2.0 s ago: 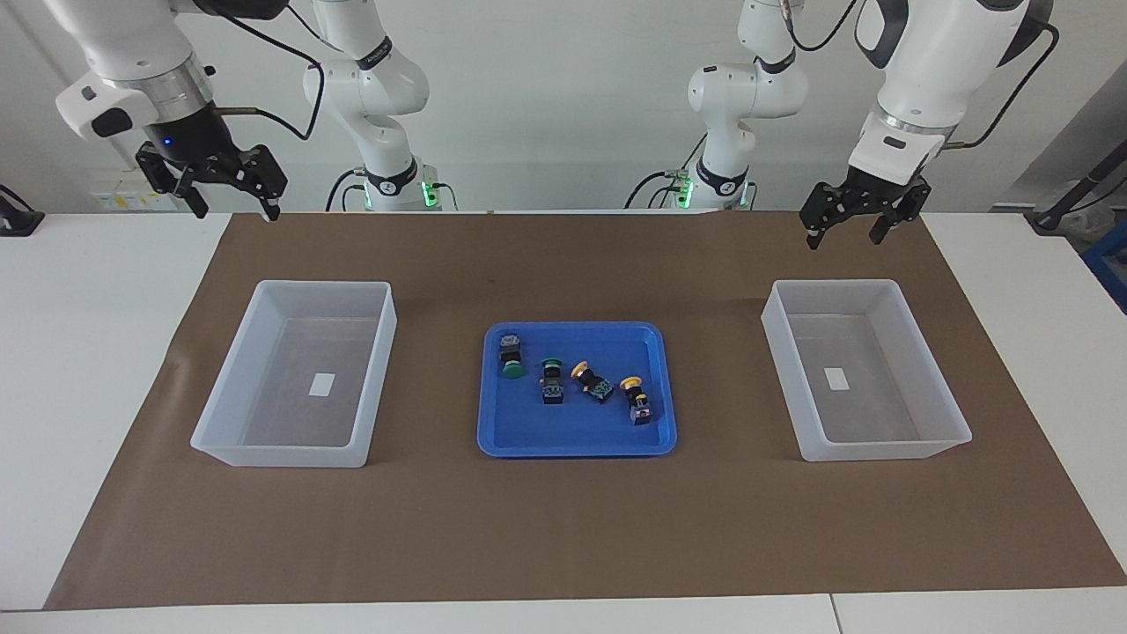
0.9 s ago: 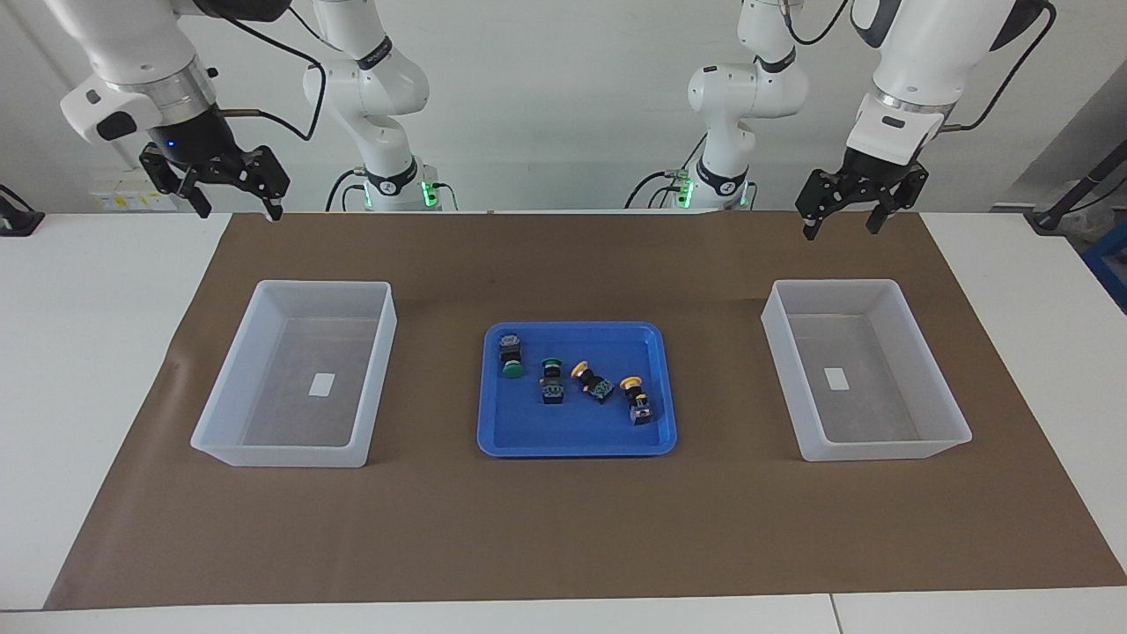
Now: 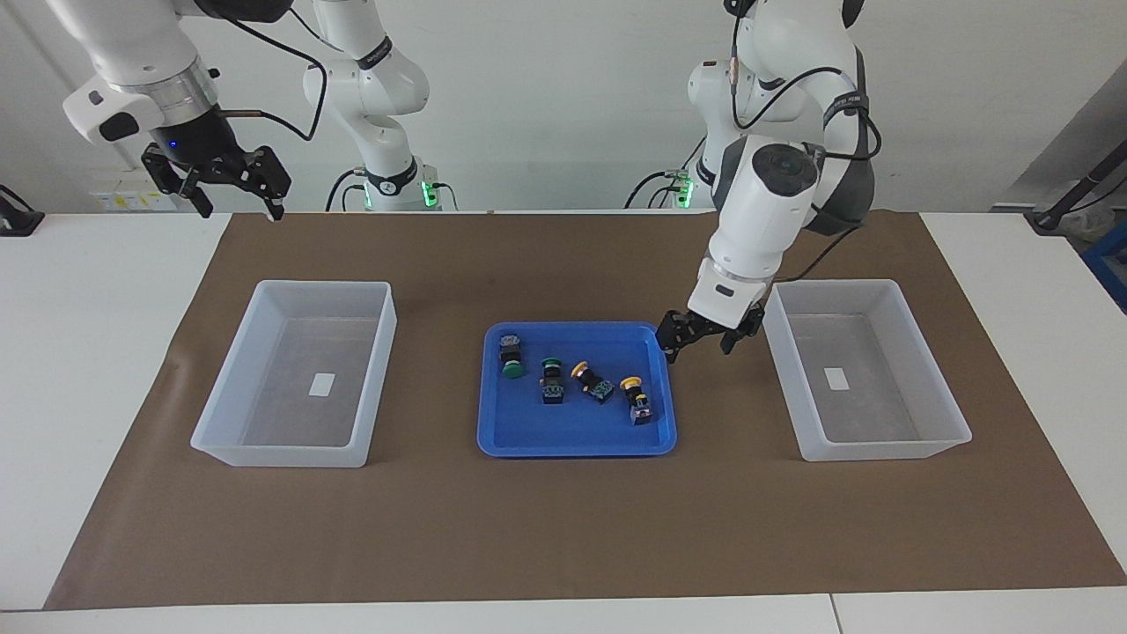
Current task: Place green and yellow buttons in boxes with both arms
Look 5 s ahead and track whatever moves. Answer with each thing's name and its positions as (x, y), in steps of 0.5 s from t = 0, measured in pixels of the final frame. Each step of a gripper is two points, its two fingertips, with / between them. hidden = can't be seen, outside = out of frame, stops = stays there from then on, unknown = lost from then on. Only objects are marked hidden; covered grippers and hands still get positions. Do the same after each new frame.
yellow button: (636, 400) (636, 400) (636, 400) (636, 400) (637, 400) (637, 400) (653, 391) (769, 387) (899, 378) (859, 384) (828, 393)
robot's left gripper: (673, 361)/(723, 353) (641, 411)/(685, 402) (621, 408)/(661, 400) (612, 400)/(650, 393) (619, 400)/(645, 394) (625, 400)/(641, 396) (636, 389)/(653, 385) (751, 381)/(768, 376) (891, 370)/(909, 367) (843, 379)/(859, 378) (813, 392)/(828, 391)
robot's right gripper: (210, 212)/(276, 215) (211, 211)/(277, 214) (214, 211)/(279, 214) (215, 211)/(281, 213) (216, 211)/(281, 213) (216, 211)/(281, 213) (216, 212)/(282, 214) (323, 261)/(388, 261) (464, 354)/(519, 353) (517, 382)/(568, 379) (520, 397)/(569, 394)

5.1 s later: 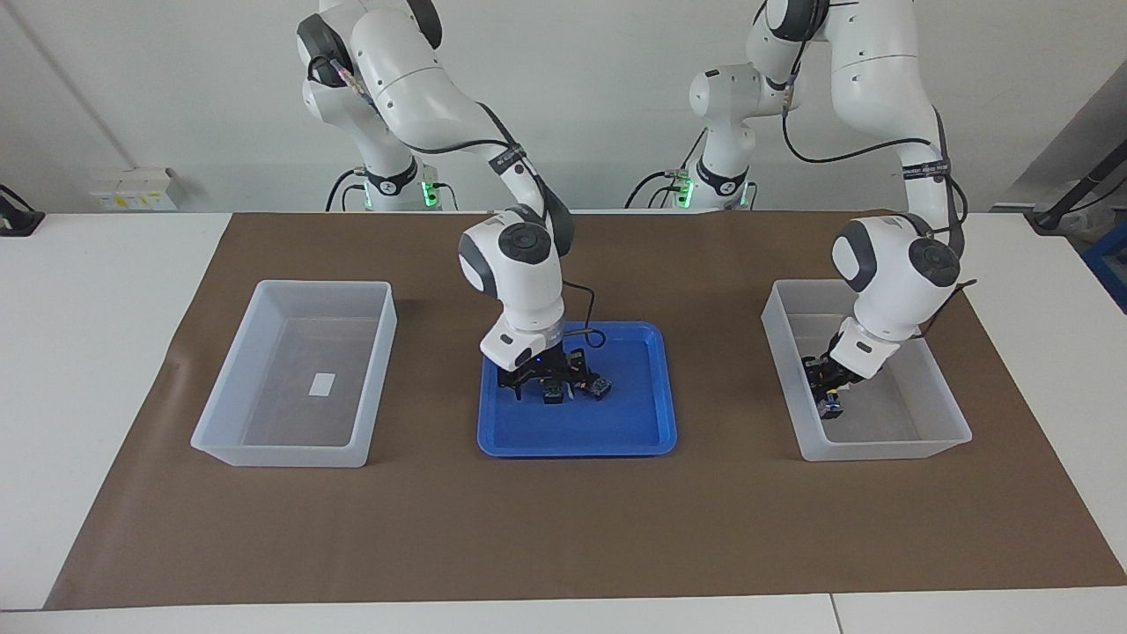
yellow button: (590, 379) (592, 378) (597, 377) (597, 377) (597, 377) (597, 377) (597, 377) (597, 376) (599, 375) (611, 377) (659, 379)
green button: (551, 380) (549, 380) (534, 376) (443, 360) (301, 359) (273, 377) (311, 384) (326, 384) stops
robot's left gripper: (813, 392)/(829, 391) (813, 393)/(829, 392) (826, 386)/(862, 384) (809, 376)/(849, 375) (699, 382)/(736, 373) (618, 388)/(648, 371) (596, 393)/(621, 375) (586, 391)/(609, 374) (590, 389)/(606, 377) (599, 388)/(616, 375) (646, 398)/(664, 383)
robot's right gripper: (520, 397)/(569, 394) (527, 397)/(559, 395) (530, 398)/(554, 396) (440, 371)/(468, 371) (251, 376)/(282, 373) (258, 395)/(286, 391) (306, 399)/(332, 396) (273, 387)/(328, 383) (258, 318)/(319, 320) (352, 326)/(411, 325) (455, 375)/(507, 371)

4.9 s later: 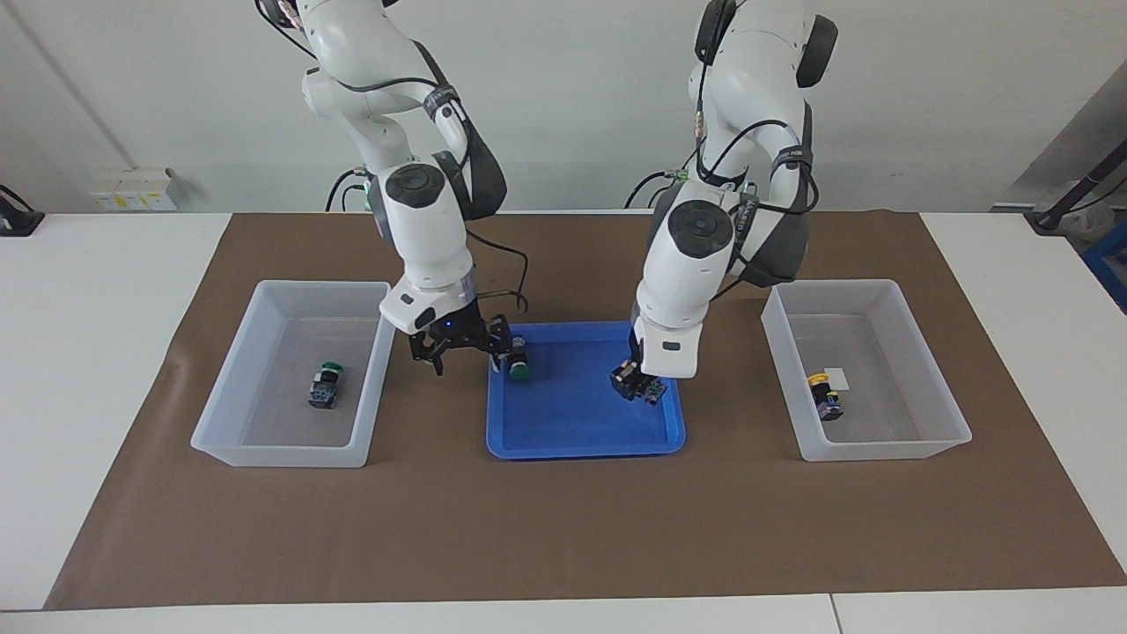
yellow button: (637, 382) (771, 364) (875, 355) (879, 370) (870, 371) (858, 378) stops
green button: (518, 358) (518, 358) (518, 358) (518, 358) (501, 349) (459, 331) (304, 353) (285, 384) (299, 386) stops
robot's left gripper: (631, 396)/(649, 381) (754, 374)/(776, 363) (860, 356)/(886, 353) (863, 373)/(887, 372) (858, 375)/(881, 375) (846, 382)/(868, 382) (844, 383)/(867, 383) (848, 382)/(883, 382) (867, 370)/(908, 371) (856, 341)/(902, 344) (859, 302)/(908, 306)
robot's right gripper: (442, 371)/(495, 367) (494, 372)/(542, 367) (506, 371)/(543, 366) (502, 369)/(537, 364) (511, 368)/(527, 366) (463, 343)/(482, 344) (295, 365)/(315, 365) (280, 396)/(299, 393) (271, 394)/(314, 389) (256, 350)/(317, 351) (201, 255)/(269, 264)

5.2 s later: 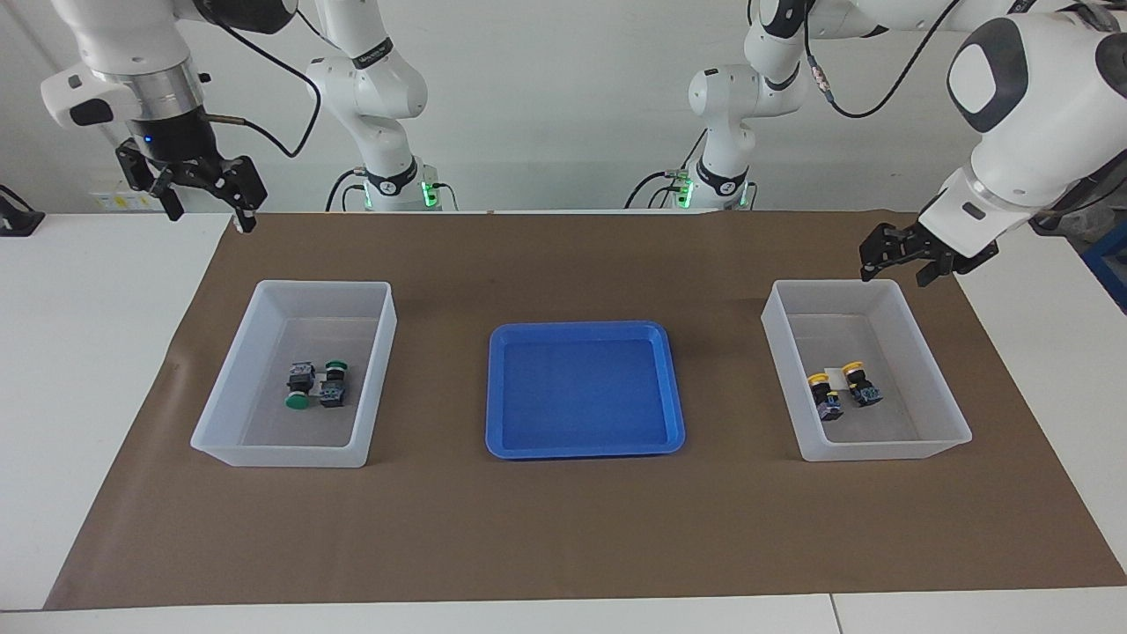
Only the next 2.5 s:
robot's left gripper: (869, 274)/(921, 278) (873, 210)/(932, 214) (841, 230)/(895, 234) (831, 231)/(890, 235) (835, 236)/(895, 241) (847, 229)/(910, 232)
robot's right gripper: (180, 216)/(247, 227) (179, 214)/(243, 224) (185, 212)/(249, 221) (202, 210)/(268, 217) stops

